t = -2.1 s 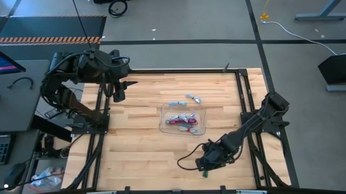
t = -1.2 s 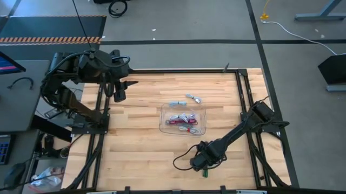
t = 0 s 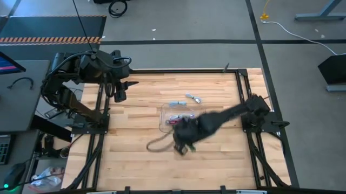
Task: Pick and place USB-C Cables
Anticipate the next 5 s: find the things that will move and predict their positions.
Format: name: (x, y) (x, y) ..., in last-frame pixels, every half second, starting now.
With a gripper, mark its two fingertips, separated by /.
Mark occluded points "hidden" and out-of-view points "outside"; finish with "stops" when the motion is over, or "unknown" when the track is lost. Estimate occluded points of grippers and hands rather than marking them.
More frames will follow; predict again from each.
green bundled cable: (187, 139) (174, 102) (177, 110) (180, 117) (183, 122) (186, 123) stops
robot's left gripper: (137, 73)/(139, 82) (137, 73)/(138, 82) (137, 73)/(139, 82) (137, 73)/(139, 82) (137, 73)/(139, 82) (137, 73)/(138, 82) (137, 73)/(138, 82) (137, 73)/(138, 82) (137, 73)/(139, 82) (143, 71)/(145, 79) (160, 74)/(162, 81)
robot's right gripper: (184, 142)/(185, 142) (175, 106)/(176, 105) (183, 113)/(183, 112) (182, 123)/(181, 122) (186, 126)/(186, 125) (187, 128)/(187, 128) (189, 125)/(189, 124) (189, 127)/(189, 125) (183, 125)/(182, 118) (171, 100)/(171, 91) (199, 81)/(198, 71)

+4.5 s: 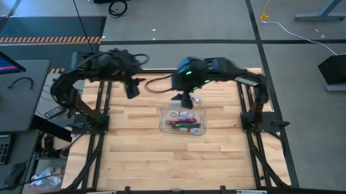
white coiled cable: (194, 99) (194, 99) (194, 99) (194, 99) (194, 99) (194, 99) (195, 98) (194, 95) (192, 80) (182, 69) (174, 68)
robot's left gripper: (143, 71)/(145, 79) (160, 74)/(162, 81) (173, 75)/(174, 81) (186, 85)/(185, 90) (193, 94)/(191, 99) (192, 92)/(191, 96) (191, 97)/(190, 101) (191, 95)/(191, 96) (190, 82)/(190, 82) (174, 69)/(174, 69) (164, 80)/(164, 80)
robot's right gripper: (171, 100)/(171, 91) (199, 81)/(198, 71) (213, 77)/(211, 66) (203, 76)/(203, 66) (194, 77)/(194, 68) (193, 82)/(192, 73) (193, 83)/(191, 74) (193, 83)/(191, 74) (192, 75)/(191, 66) (194, 51)/(197, 42) (201, 38)/(205, 31)

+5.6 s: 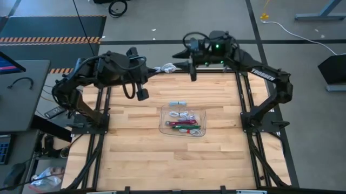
white coiled cable: (165, 68) (165, 68) (164, 69) (165, 67) (170, 69) (182, 95) (188, 114) (190, 117) (190, 117) (189, 127) (191, 132)
robot's left gripper: (158, 72)/(158, 73) (157, 72)/(158, 72) (157, 72)/(158, 73) (157, 73)/(157, 75) (148, 89)/(149, 93) (150, 103)/(150, 105) (148, 120)/(148, 120) (143, 114)/(143, 114) (144, 110)/(144, 110) (145, 107)/(145, 107) (145, 107)/(145, 107)
robot's right gripper: (173, 64)/(173, 56) (165, 72)/(165, 62) (163, 77)/(162, 67) (163, 72)/(163, 70) (167, 66)/(167, 64) (179, 99)/(179, 97) (194, 114)/(194, 113) (192, 124)/(192, 123) (195, 123)/(195, 122) (191, 133)/(191, 132) (194, 136)/(194, 136)

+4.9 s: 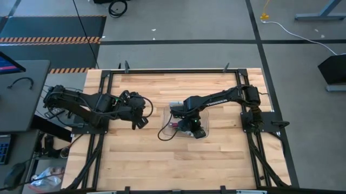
robot's left gripper: (145, 107)/(145, 107) (146, 107)/(146, 107) (147, 107)/(147, 107) (147, 107)/(147, 107) (147, 106)/(147, 107) (141, 97)/(141, 97) (153, 86)/(153, 86) (170, 96)/(171, 97) (174, 95)/(175, 98) (173, 97)/(174, 100) (175, 99)/(175, 103)
robot's right gripper: (194, 136)/(194, 136) (194, 136)/(193, 135) (191, 135)/(191, 134) (194, 135)/(193, 134) (189, 133)/(187, 130) (179, 108)/(178, 104) (199, 69)/(200, 64) (217, 64)/(217, 59) (210, 70)/(210, 65) (205, 73)/(204, 68) (205, 75)/(204, 70)

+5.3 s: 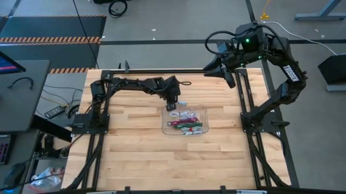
green bundled cable: (189, 126) (189, 126) (189, 126) (189, 126) (189, 126) (188, 126) (187, 126) (185, 130) (185, 135) stops
white coiled cable: (192, 133) (192, 133) (192, 133) (192, 133) (192, 133) (192, 133) (192, 133) (190, 137) (190, 143) stops
clear plastic container: (185, 120) (185, 120) (185, 120) (185, 120) (185, 120) (185, 120) (184, 121) (182, 126) (182, 131) stops
robot's left gripper: (176, 98)/(177, 102) (181, 88)/(182, 92) (163, 80)/(165, 84) (149, 75)/(151, 79) (142, 67)/(145, 71) (142, 68)/(145, 72) (142, 68)/(145, 71) (142, 68)/(145, 71) (142, 68)/(145, 71) (142, 68)/(145, 71) (152, 73)/(154, 76)
robot's right gripper: (204, 76)/(203, 71) (206, 75)/(206, 70) (202, 80)/(202, 79) (198, 101)/(198, 101) (203, 107)/(203, 106) (199, 106)/(199, 101) (187, 109)/(187, 109) (187, 110)/(187, 110) (186, 119)/(186, 119) (183, 118)/(182, 115) (183, 104)/(182, 100)

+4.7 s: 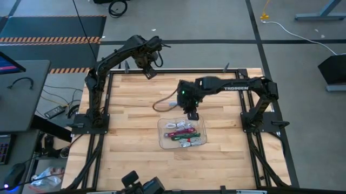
light blue bundled cable: (178, 103) (178, 103) (178, 103) hidden (178, 103) (178, 103) (175, 105) (172, 106) (174, 115) (179, 122) (179, 124)
robot's left gripper: (143, 68)/(146, 72) (159, 77)/(162, 81) (175, 94)/(176, 99) (174, 98)/(176, 104) (180, 98)/(181, 104) (178, 102)/(180, 108) (177, 105)/(177, 106) (172, 103)/(172, 104) (178, 116)/(179, 118) (185, 126)/(185, 127) (182, 123)/(183, 125)
robot's right gripper: (184, 114)/(183, 111) (182, 93)/(181, 89) (197, 76)/(196, 72) (201, 78)/(200, 73) (201, 79)/(200, 74) (202, 80)/(200, 75) (202, 80)/(200, 75) (201, 78)/(200, 73) (200, 76)/(199, 71) stops

